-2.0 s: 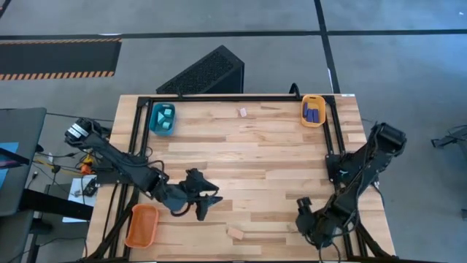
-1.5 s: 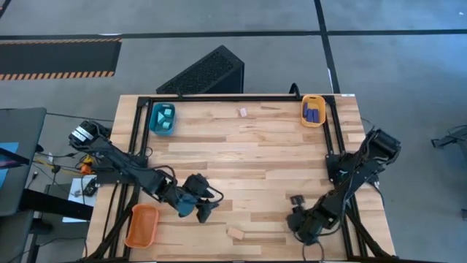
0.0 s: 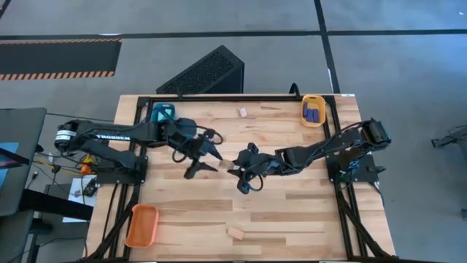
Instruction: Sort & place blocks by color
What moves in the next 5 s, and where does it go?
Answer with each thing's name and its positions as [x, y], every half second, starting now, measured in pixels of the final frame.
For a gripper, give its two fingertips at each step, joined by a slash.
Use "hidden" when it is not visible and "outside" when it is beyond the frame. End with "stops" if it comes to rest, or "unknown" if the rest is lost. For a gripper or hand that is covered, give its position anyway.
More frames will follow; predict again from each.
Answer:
tan wooden block: [227, 165] [227, 167] [218, 164] [191, 172] [151, 212] hidden hidden hidden [142, 227] stops
robot's left gripper: [222, 160]/[218, 170] [229, 158]/[227, 168] [228, 157]/[228, 163] [190, 170]/[190, 175] [146, 209]/[146, 214] [142, 215]/[142, 227] [186, 203]/[186, 214] [227, 212]/[223, 224] [250, 222]/[246, 234] [245, 217]/[239, 228] [236, 219]/[229, 230]
robot's right gripper: [227, 171]/[229, 165] [228, 174]/[229, 167] [226, 171]/[228, 164] [237, 183]/[240, 173] [237, 205]/[241, 196] [231, 209]/[235, 201] [239, 214]/[243, 206] [264, 212]/[269, 203] [266, 209]/[272, 203] [262, 212]/[268, 208] [250, 219]/[255, 215]

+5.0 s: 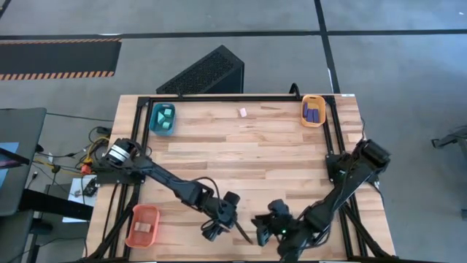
tan wooden block: [142, 227] [142, 227] [142, 227] [142, 227] [142, 227] [142, 227] [142, 230] [142, 232] [141, 235] stops
tan wooden block: [235, 233] [235, 233] hidden hidden hidden hidden hidden hidden [144, 216] hidden [147, 213]
robot's left gripper: [236, 219]/[229, 230] [241, 220]/[234, 231] [239, 226]/[234, 236] [238, 228]/[234, 237] [234, 225]/[232, 230] [218, 205]/[217, 210] [166, 198]/[166, 204] [142, 210]/[141, 216] [142, 209]/[143, 218] [164, 200]/[169, 211] [199, 164]/[203, 175]
robot's right gripper: [250, 219]/[255, 215] [249, 234]/[253, 230] [251, 235]/[256, 231] [256, 237]/[260, 232] [258, 233]/[262, 228] [257, 226]/[262, 222] [249, 213]/[254, 209] [241, 206]/[245, 202] [263, 197]/[267, 191] [273, 169]/[277, 164] [254, 150]/[260, 147]

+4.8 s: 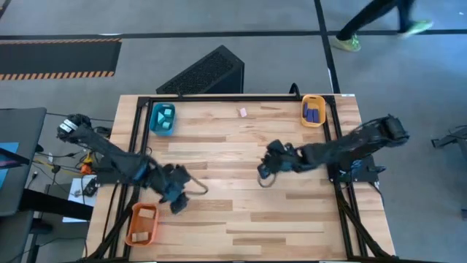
robot's left gripper: [184, 189]/[188, 199] [214, 127]/[217, 138] [207, 92]/[210, 100] [205, 88]/[208, 96] [204, 83]/[207, 92] [199, 77]/[203, 87] [197, 78]/[201, 87] [198, 81]/[203, 88] stops
robot's right gripper: [260, 160]/[265, 157] [248, 129]/[256, 124] [237, 115]/[245, 111] [237, 111]/[246, 109] [241, 109]/[248, 108] [257, 119]/[258, 118] [245, 128]/[245, 128] [245, 120]/[245, 120] [246, 103]/[246, 103] [256, 119]/[256, 119] [243, 114]/[244, 114]

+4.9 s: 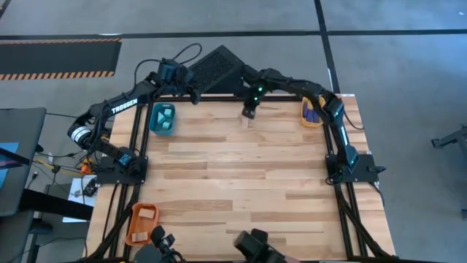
small pale wooden block: [245, 121] [245, 121] hidden hidden hidden [258, 140] hidden hidden hidden [262, 135] [262, 135]
robot's right gripper: [245, 112]/[245, 112] [248, 125]/[248, 125] [245, 127]/[245, 127] [253, 135]/[253, 135] [255, 137]/[255, 135] [274, 137]/[270, 129] [262, 145]/[254, 138] [264, 147]/[257, 140] [256, 135]/[259, 128] [257, 130]/[266, 130] [256, 135]/[267, 136]

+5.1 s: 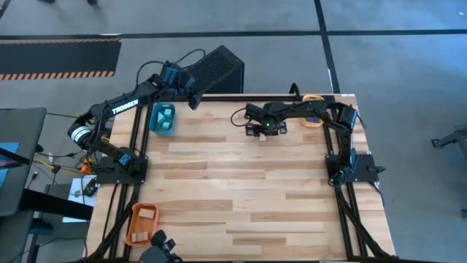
small pale wooden block: [262, 135] [255, 135] [266, 159] [255, 170] [246, 168] hidden hidden hidden hidden [153, 212] hidden
robot's left gripper: [196, 88]/[202, 95] [203, 103]/[209, 109] [231, 146]/[234, 153] [243, 160]/[243, 166] [240, 159]/[243, 165] [238, 159]/[241, 163] [239, 158]/[241, 161] [231, 149]/[233, 151] [189, 160]/[192, 163] [159, 205]/[161, 209] [140, 220]/[141, 225]
robot's right gripper: [256, 136]/[266, 136] [260, 134]/[264, 131] [263, 162]/[265, 157] [249, 179]/[250, 172] [236, 167]/[238, 160] [234, 161]/[236, 155] [234, 164]/[236, 156] [235, 162]/[244, 149] [242, 159]/[252, 149] [235, 170]/[242, 159] [227, 173]/[234, 163]

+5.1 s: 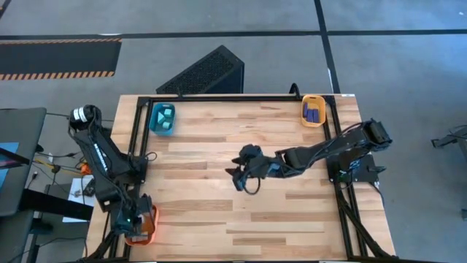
robot's left gripper: [140, 219]/[141, 224] [140, 217]/[139, 229] [162, 187]/[162, 189] [172, 181]/[172, 181] [199, 148]/[199, 148] [188, 132]/[188, 132] [184, 142]/[184, 142] [176, 138]/[176, 138] [181, 150]/[181, 150] stops
robot's right gripper: [225, 171]/[232, 162] [217, 160]/[222, 153] [211, 150]/[211, 149] [216, 172]/[215, 171] [249, 155]/[249, 154] [268, 140]/[268, 140] [274, 142]/[274, 142] [298, 150]/[298, 149] [298, 154]/[298, 154] [294, 160]/[294, 159] [294, 157]/[294, 157]

